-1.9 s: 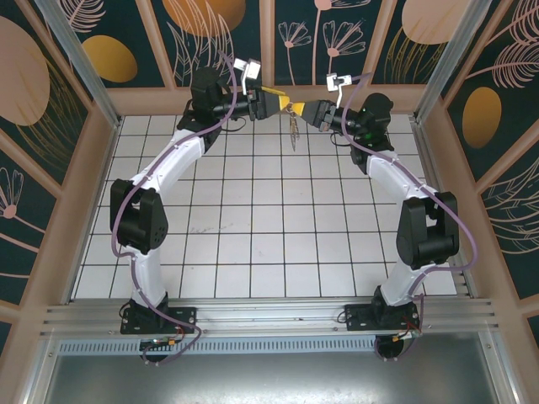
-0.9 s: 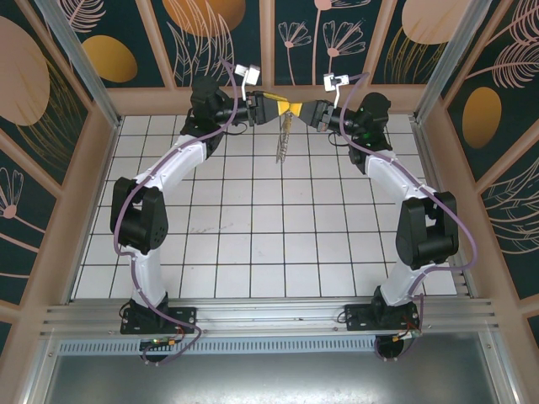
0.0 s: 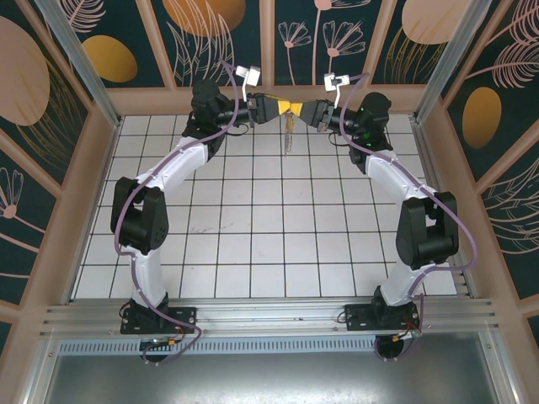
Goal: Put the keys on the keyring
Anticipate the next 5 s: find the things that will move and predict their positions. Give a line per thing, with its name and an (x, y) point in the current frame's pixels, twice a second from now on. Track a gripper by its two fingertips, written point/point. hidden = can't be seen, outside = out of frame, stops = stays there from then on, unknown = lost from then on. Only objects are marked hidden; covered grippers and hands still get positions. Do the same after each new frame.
metal plate with keyrings: (288, 136) (286, 142) (285, 140) (284, 136) (281, 132) (275, 129) (273, 129) (277, 132) stops
key with yellow tag: (290, 125) (289, 125) (287, 123) (285, 121) (284, 120) (278, 121) (277, 122) (280, 122) stops
robot's right gripper: (291, 106)/(291, 106) (302, 108)/(304, 108) (299, 112)/(301, 112) (292, 112)/(293, 112) (291, 112)/(291, 112) (286, 116)/(286, 116) (280, 125)/(281, 125) (304, 118)/(308, 118) (298, 100)/(300, 103) (288, 101)/(288, 103) (285, 102)/(286, 104)

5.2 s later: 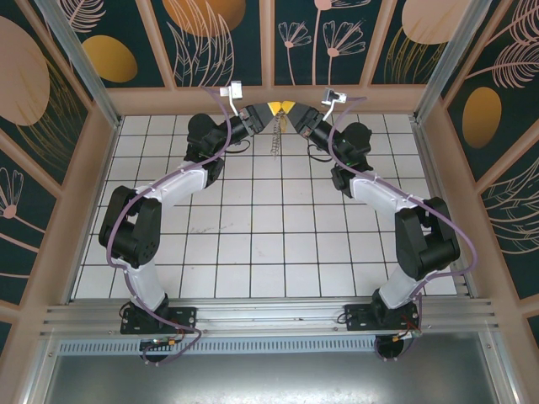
metal plate with keyrings: (276, 136) (279, 137) (298, 128) (288, 135) (290, 136) (290, 138) (289, 138) (289, 136) (287, 136) (284, 136) (282, 135)
key with yellow tag: (283, 124) (282, 125) (300, 116) (294, 123) (291, 125) stops
robot's left gripper: (279, 104)/(279, 104) (279, 105)/(279, 105) (270, 93)/(276, 95) (277, 98)/(283, 100) (281, 106)/(284, 107) (282, 111)/(284, 112) stops
robot's right gripper: (284, 103)/(284, 104) (285, 104)/(285, 104) (301, 95)/(301, 95) (295, 103)/(295, 103) (287, 108)/(287, 108) (287, 107)/(287, 107) (286, 107)/(286, 107) (286, 107)/(286, 107) (287, 106)/(287, 106) (287, 105)/(287, 105) (297, 102)/(298, 102)

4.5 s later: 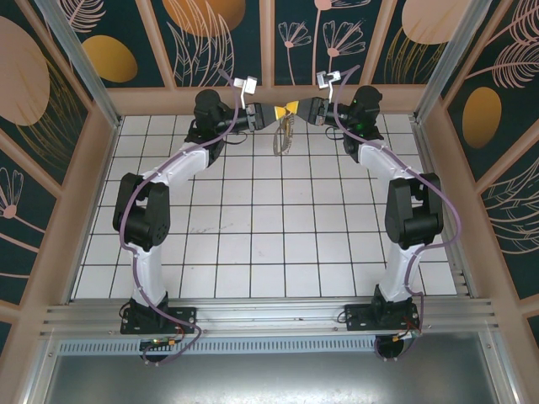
metal plate with keyrings: (284, 136) (282, 135) (281, 134) (280, 134) (279, 134) (274, 136) (271, 128) (272, 129) (274, 132) (279, 136) (286, 140)
robot's right gripper: (287, 105)/(287, 105) (297, 102)/(298, 102) (302, 125)/(307, 126) (284, 126)/(291, 124) (283, 127)/(289, 125) (281, 129)/(281, 129) (277, 132)/(277, 132) (281, 129)/(281, 129) (285, 132)/(285, 132) (286, 142)/(286, 142) (294, 138)/(294, 138)

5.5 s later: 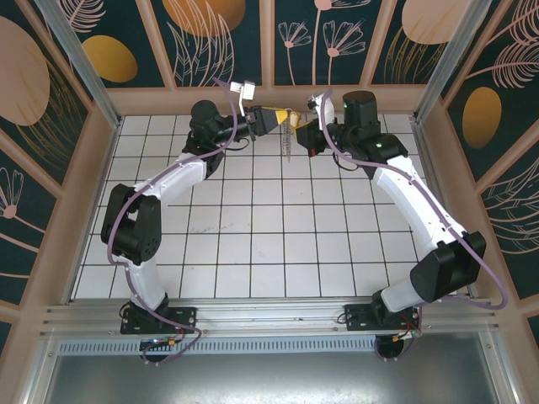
metal plate with keyrings: (287, 138) (290, 139) (287, 136) (287, 136) (288, 137) (291, 136) (300, 133) (293, 132) (250, 143) (241, 166) (245, 175)
key with yellow tag: (294, 120) (296, 113) (296, 108) (298, 112) (300, 113) (301, 110) (305, 104) (298, 108) (259, 123) (258, 171) (264, 189)
robot's left gripper: (284, 113)/(284, 113) (285, 113)/(285, 113) (285, 112)/(285, 113) (285, 114)/(285, 114) (287, 117)/(287, 117) (286, 115)/(287, 115) (283, 111)/(287, 115) (253, 101)/(261, 104) (231, 102)/(244, 105) (228, 104)/(242, 108) (231, 106)/(245, 109)
robot's right gripper: (295, 131)/(295, 131) (303, 123)/(303, 123) (303, 118)/(303, 118) (303, 122)/(303, 122) (309, 126)/(309, 126) (306, 120)/(306, 120) (313, 114)/(313, 114) (304, 116)/(304, 116) (263, 125)/(263, 125) (265, 181)/(265, 181) (270, 194)/(270, 194)

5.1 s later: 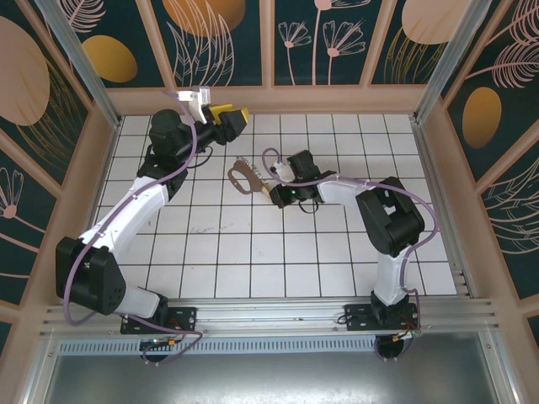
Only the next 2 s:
key with yellow tag: (265, 191) (261, 207) (258, 214) stops
robot's left gripper: (231, 107)/(245, 110) (235, 110)/(249, 113) (234, 110)/(252, 114) (194, 132)/(223, 134) (142, 180)/(174, 173)
robot's right gripper: (272, 197)/(272, 197) (268, 214)/(269, 214) (270, 197)/(282, 191) (327, 156)/(353, 157) (357, 165)/(385, 172)

